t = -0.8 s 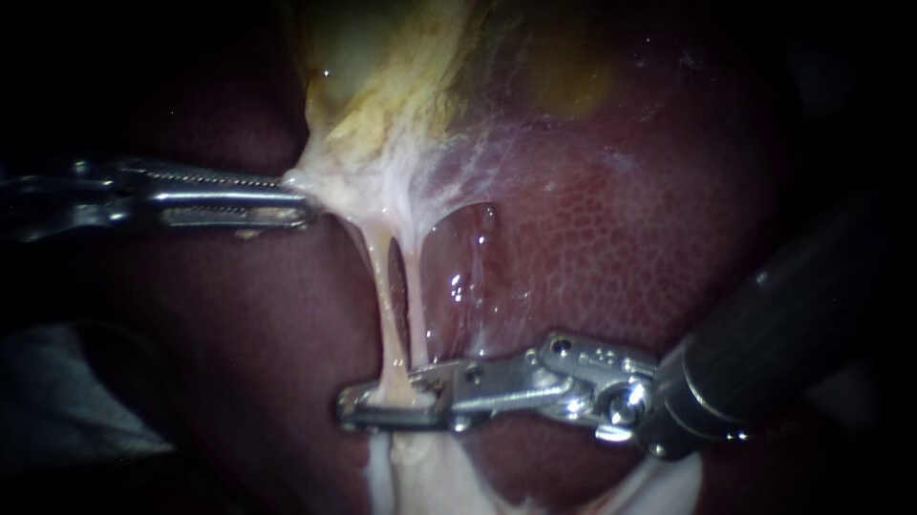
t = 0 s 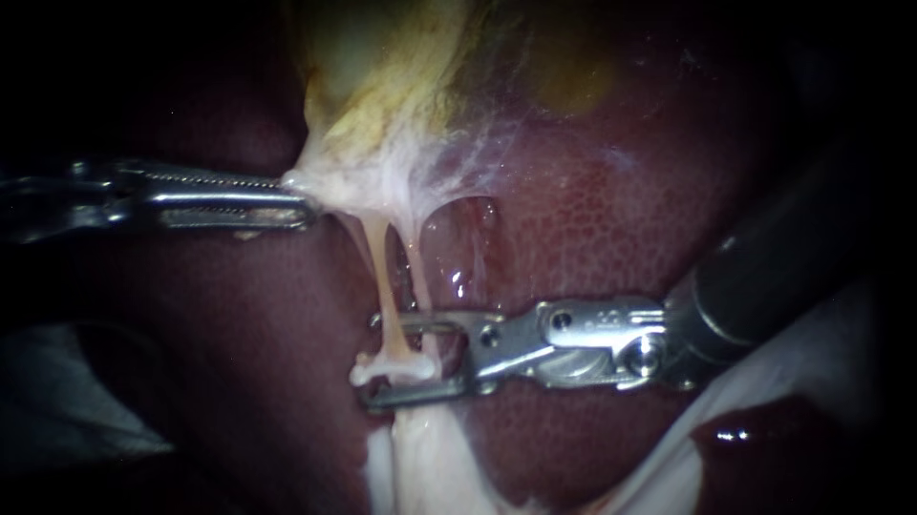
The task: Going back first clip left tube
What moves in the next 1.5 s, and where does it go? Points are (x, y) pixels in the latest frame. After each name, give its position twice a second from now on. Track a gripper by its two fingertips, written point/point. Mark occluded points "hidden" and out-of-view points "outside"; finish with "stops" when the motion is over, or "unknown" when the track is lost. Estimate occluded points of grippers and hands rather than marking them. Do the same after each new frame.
left gripper: (307, 192)/(315, 215) (307, 193)/(315, 216) (325, 200)/(333, 222) (349, 210)/(356, 230)
right gripper: (372, 322)/(365, 402) (486, 279)/(482, 370) (524, 267)/(522, 360) (543, 262)/(543, 355)

